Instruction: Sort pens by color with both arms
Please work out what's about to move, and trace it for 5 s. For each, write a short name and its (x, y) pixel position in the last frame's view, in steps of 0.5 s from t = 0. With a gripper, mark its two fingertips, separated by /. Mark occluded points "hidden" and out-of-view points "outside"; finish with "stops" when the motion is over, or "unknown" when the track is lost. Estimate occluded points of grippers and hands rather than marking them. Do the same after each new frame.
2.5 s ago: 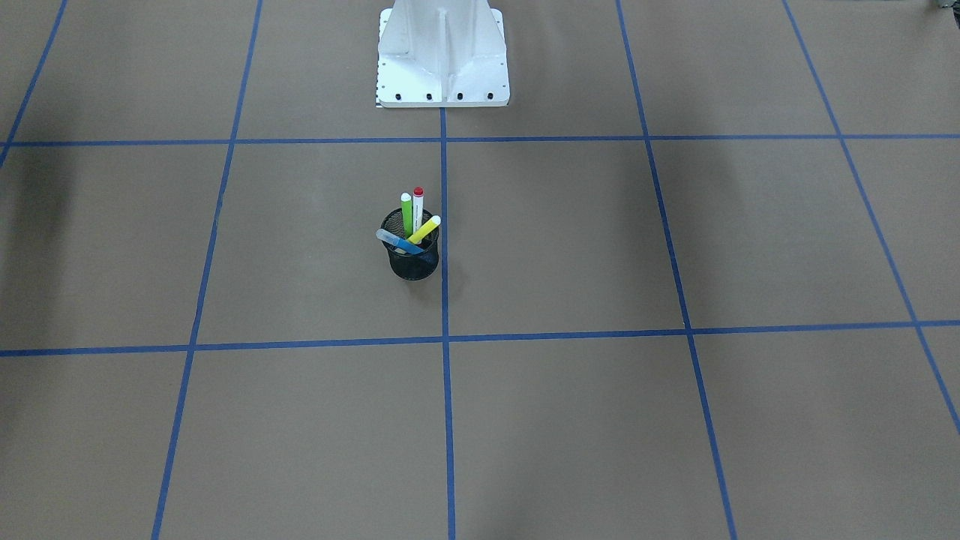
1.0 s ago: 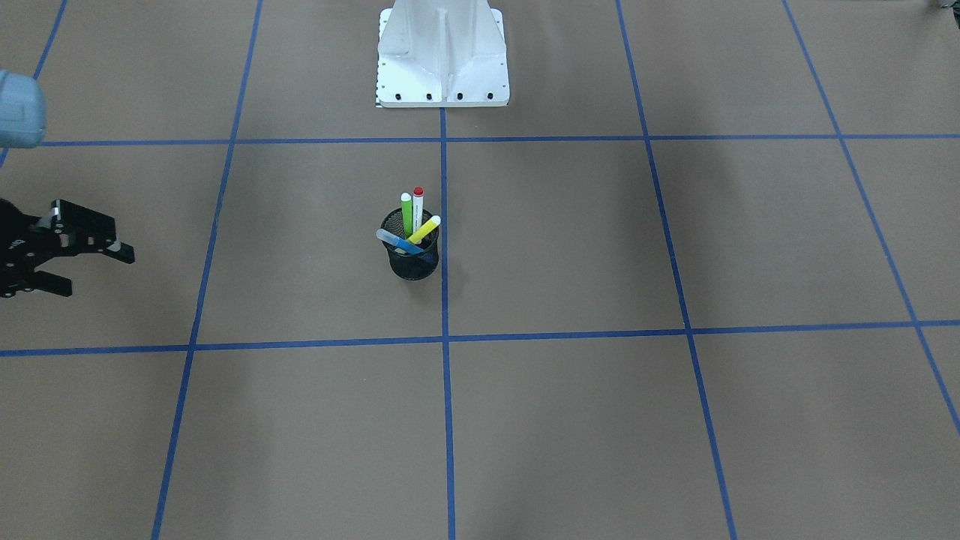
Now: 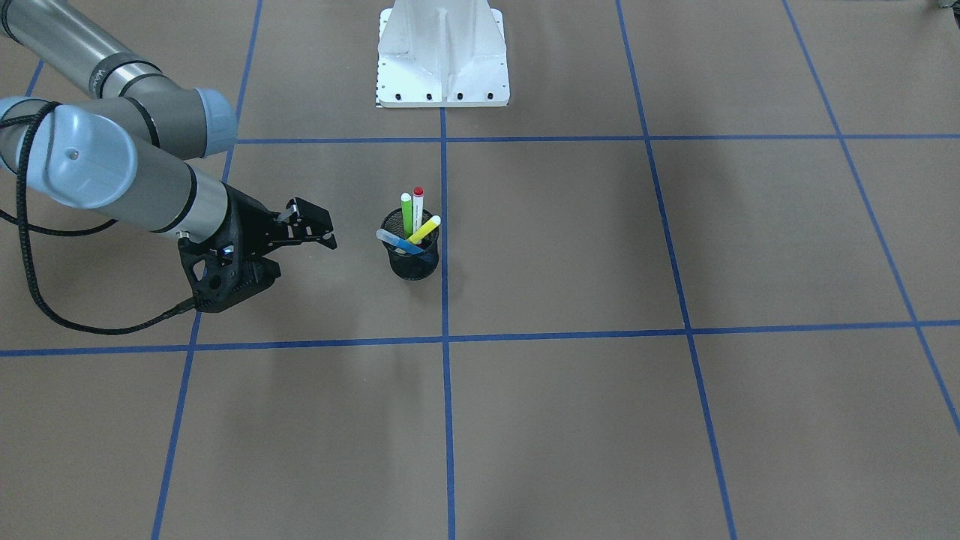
robot's right gripper: (332, 245)/(281, 271) (384, 254)/(333, 273) (406, 239)/(358, 256) (405, 225)/(362, 241) (403, 225)/(372, 237) (407, 229)/(379, 239) stops

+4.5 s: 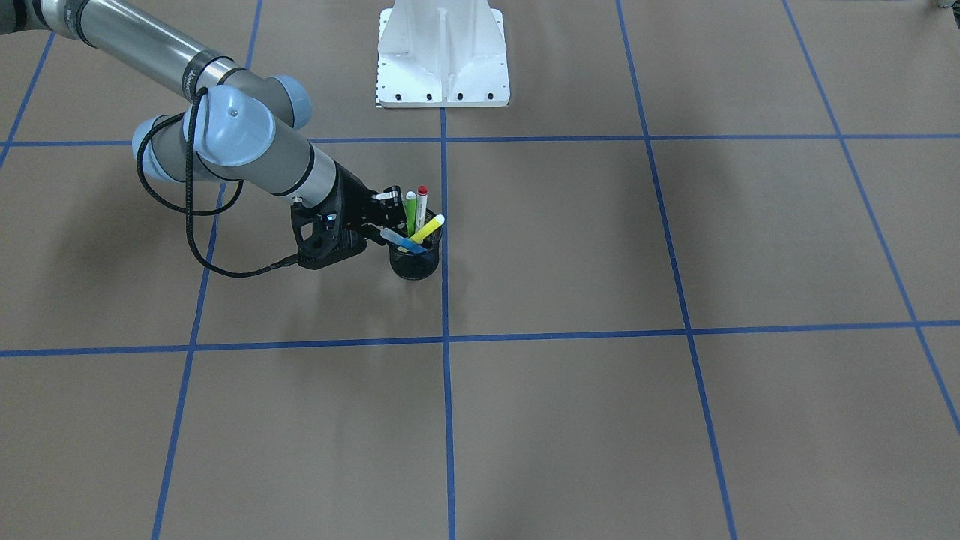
blue pen: (403, 241) (403, 243) (404, 245) (404, 245) (405, 246) (407, 246) (407, 247) (404, 248) (400, 239) (386, 233) (364, 236)
green pen: (411, 225) (409, 230) (408, 235) (407, 235) (407, 235) (407, 236) (407, 238) (406, 239) (407, 245) (409, 250) (412, 253)
robot's right gripper: (406, 234)/(386, 242) (407, 233)/(384, 242) (411, 230)/(383, 241) (409, 231)/(384, 241) (406, 234)/(386, 242) (403, 236)/(388, 242) (401, 237)/(390, 242) (397, 239)/(388, 242) (389, 234)/(379, 238) (376, 198)/(366, 201) (348, 201)/(337, 204)

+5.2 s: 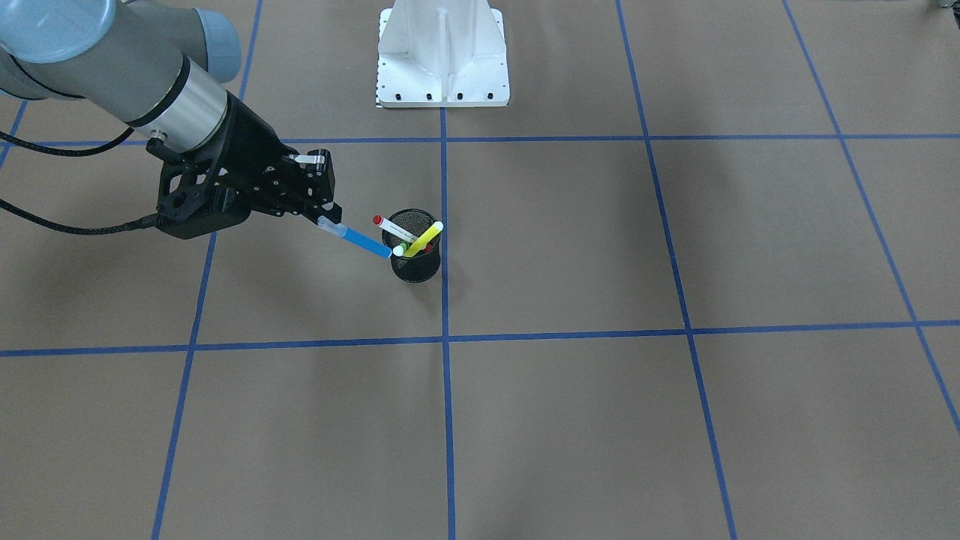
blue pen: (355, 237) (352, 297) (358, 325) (370, 334) (378, 338) (381, 337) (384, 336) (391, 332) (399, 327) (406, 323) (406, 322)
robot's left gripper: outside outside outside outside outside outside outside outside outside (927, 160)/(882, 153) (785, 187)/(732, 188)
robot's right gripper: (338, 218)/(327, 221) (331, 277)/(317, 279) (356, 312)/(344, 312) (372, 313)/(361, 313) (372, 327)/(360, 327) (372, 329)/(359, 330) (379, 327)/(352, 328) (388, 304)/(348, 308) (291, 272)/(240, 283) (225, 273)/(165, 284) (206, 283)/(145, 293)

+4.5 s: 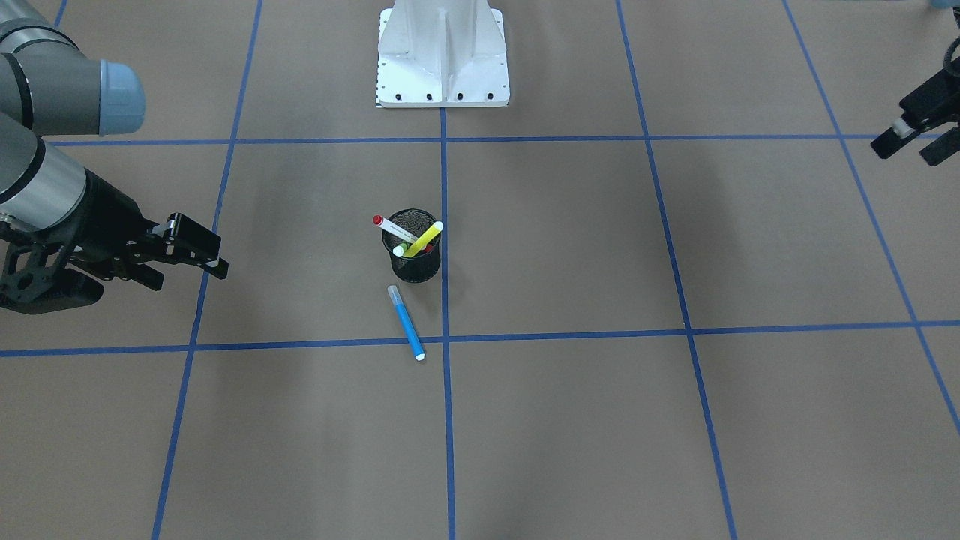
robot's left gripper: (925, 161)/(880, 153) (782, 187)/(730, 188) (644, 179)/(588, 187) (545, 177)/(483, 184) (452, 190)/(386, 212) (430, 184)/(376, 219) (429, 185)/(388, 230) (423, 198)/(385, 244) (416, 202)/(377, 246) (407, 204)/(371, 244) (401, 207)/(370, 241)
robot's right gripper: (224, 273)/(165, 284) (205, 283)/(145, 294) (173, 306)/(109, 315) (152, 324)/(87, 334) (147, 331)/(82, 339) stops

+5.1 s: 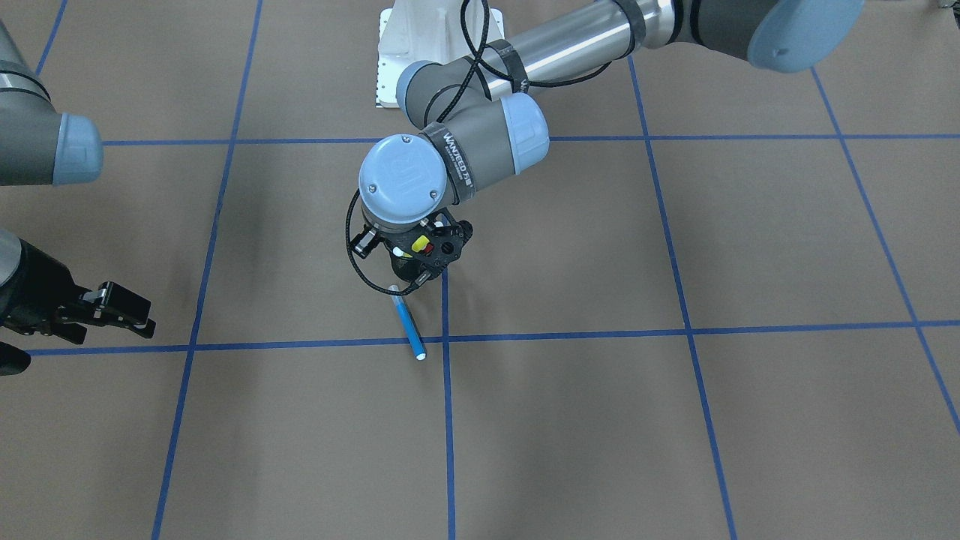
white pen with red cap: (405, 237) (405, 237) (405, 237) (405, 236) (405, 230) (400, 224) (395, 217) (389, 211) (404, 248) (421, 291) (435, 327)
robot's left gripper: (400, 206)/(370, 241) (396, 201)/(370, 231) (391, 203)/(372, 225) (385, 209)/(376, 220) (375, 195)/(368, 204) (358, 164)/(350, 172) (353, 154)/(345, 162) (361, 167)/(351, 176) (391, 225)/(381, 233) (423, 275)/(412, 282) (422, 288)/(411, 294)

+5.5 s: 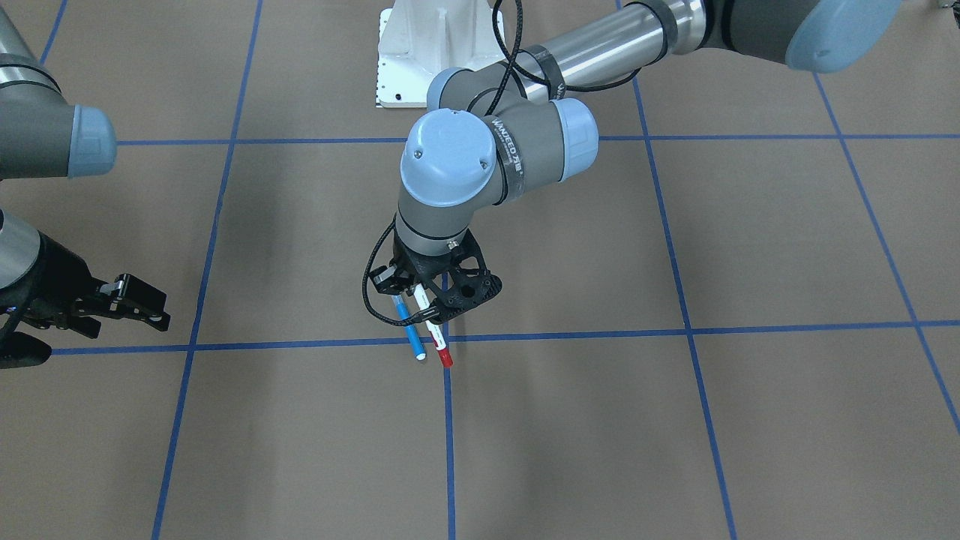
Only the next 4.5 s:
white pen with red cap: (432, 326) (429, 316) (427, 306) stops
robot's left gripper: (419, 287)/(408, 292) (419, 284)/(400, 291) (447, 278)/(408, 288) (519, 276)/(478, 279) (598, 289)/(557, 284) (667, 307)/(623, 294) (744, 319)/(699, 298) (777, 319)/(733, 296) (787, 312)/(744, 290) (789, 310)/(747, 287)
robot's right gripper: (164, 325)/(100, 333) (166, 326)/(102, 334) (204, 327)/(140, 329) (304, 315)/(245, 302) (362, 287)/(309, 259) (385, 256)/(337, 219) (422, 231)/(379, 187) (435, 240)/(397, 195) (440, 254)/(404, 211) (446, 267)/(414, 228)

